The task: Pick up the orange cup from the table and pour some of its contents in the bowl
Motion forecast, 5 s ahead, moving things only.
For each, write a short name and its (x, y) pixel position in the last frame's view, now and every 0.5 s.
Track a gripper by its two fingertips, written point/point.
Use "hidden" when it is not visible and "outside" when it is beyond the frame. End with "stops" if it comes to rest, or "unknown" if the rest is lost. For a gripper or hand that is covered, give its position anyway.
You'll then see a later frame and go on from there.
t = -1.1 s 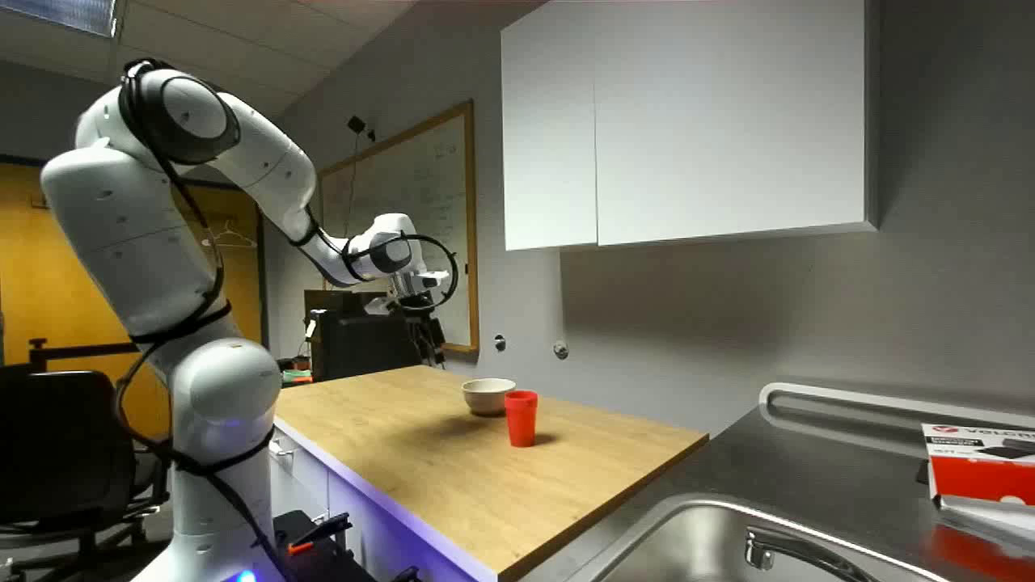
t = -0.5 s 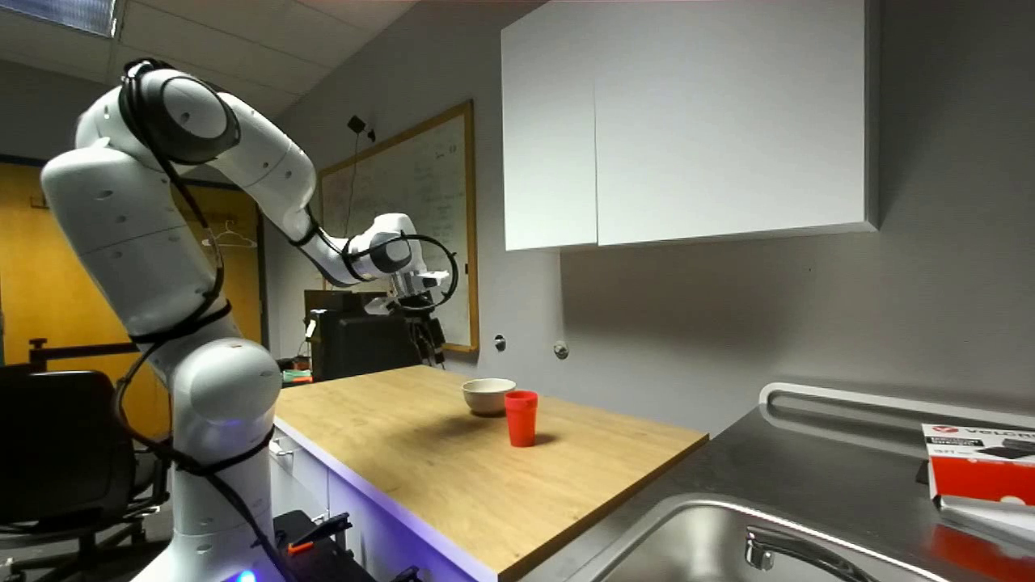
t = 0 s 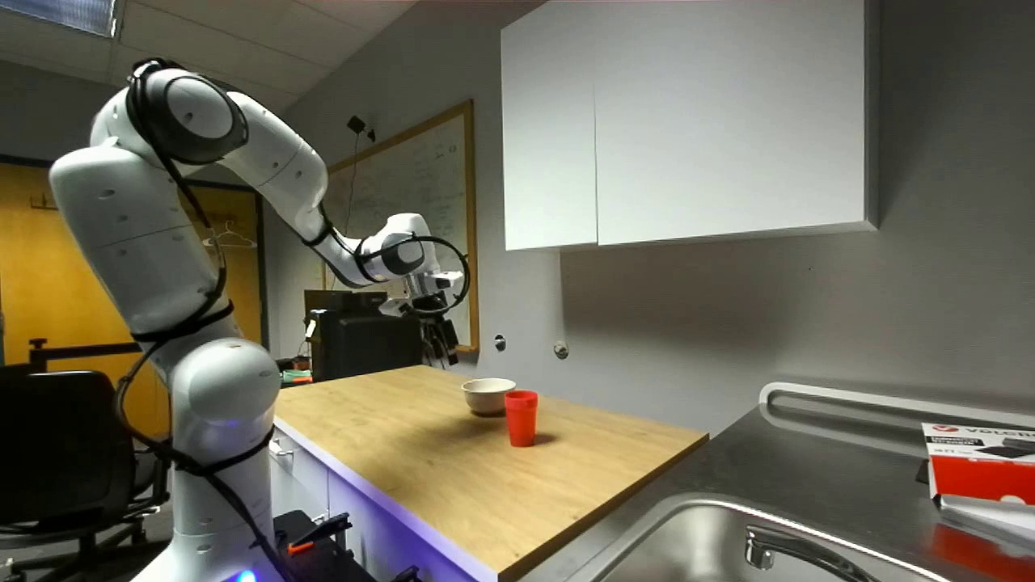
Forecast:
orange plastic cup: (521, 417) (521, 417) (521, 417) (521, 417) (524, 416) (532, 409) (526, 388) (508, 369) (497, 360) (498, 357) (500, 350)
gripper: (455, 363)/(441, 358) (497, 369)/(486, 359) (526, 388)/(517, 373) (534, 426)/(529, 406) (536, 430)/(533, 418) (536, 410)/(535, 409) (530, 386)/(529, 385) (510, 361)/(509, 361) (497, 349)/(497, 350) (495, 343)/(495, 344) (492, 336)/(493, 337)

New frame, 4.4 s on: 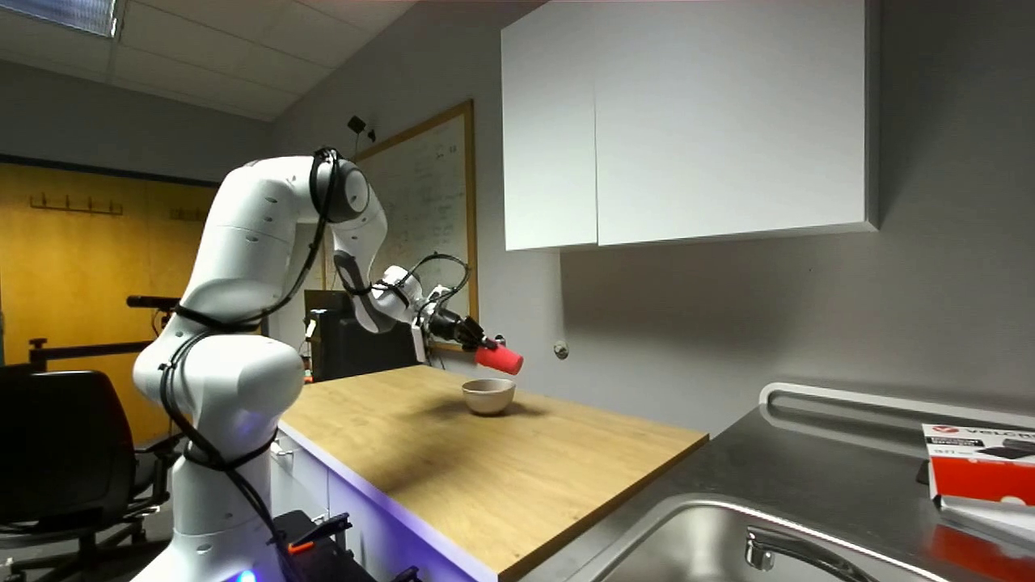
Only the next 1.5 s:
orange plastic cup: (498, 359) (500, 352) (501, 345) (503, 338)

